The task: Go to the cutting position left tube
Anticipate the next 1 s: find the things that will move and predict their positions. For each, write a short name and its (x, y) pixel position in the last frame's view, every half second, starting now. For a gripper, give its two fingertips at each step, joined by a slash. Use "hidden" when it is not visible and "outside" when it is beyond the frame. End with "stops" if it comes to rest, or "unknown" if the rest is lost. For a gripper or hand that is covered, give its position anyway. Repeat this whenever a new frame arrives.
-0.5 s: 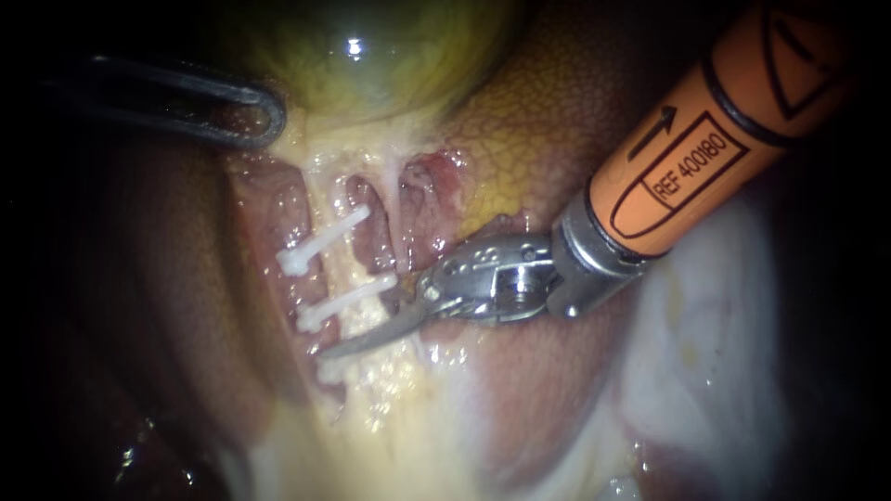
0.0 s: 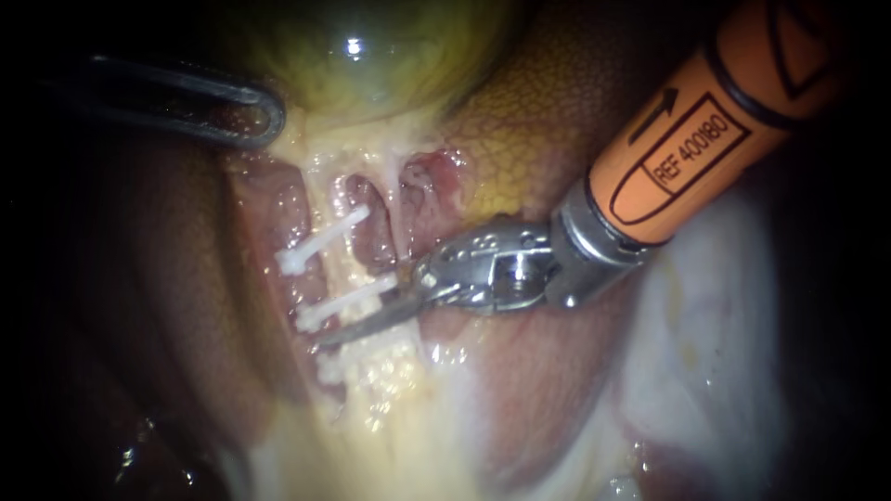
right gripper (curved scissors): (312, 348)/(338, 331) (308, 313)/(352, 244) (297, 333)/(336, 260)

